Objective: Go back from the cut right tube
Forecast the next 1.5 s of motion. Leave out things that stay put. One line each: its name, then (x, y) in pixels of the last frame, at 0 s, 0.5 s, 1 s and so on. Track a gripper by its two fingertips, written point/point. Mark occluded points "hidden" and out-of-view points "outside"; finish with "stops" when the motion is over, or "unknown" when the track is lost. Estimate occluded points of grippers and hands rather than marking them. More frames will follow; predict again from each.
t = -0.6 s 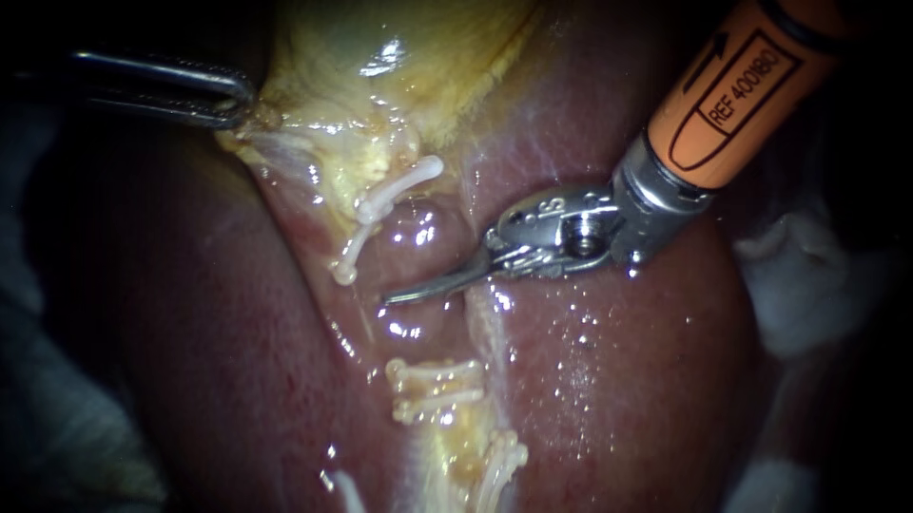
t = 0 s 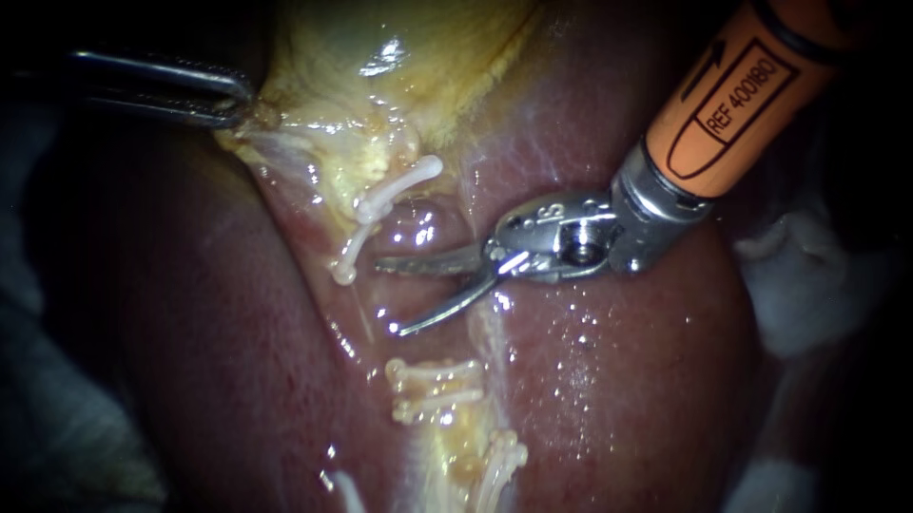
yellow-green gallbladder: (382, 86) (382, 86) (395, 91) (402, 94)
left gripper: (254, 93)/(242, 118) (254, 91)/(242, 117) (270, 102)/(259, 128) (280, 108)/(268, 134)
right gripper: (374, 265)/(395, 335) (475, 255)/(472, 335) (529, 244)/(527, 328) (562, 238)/(559, 323)

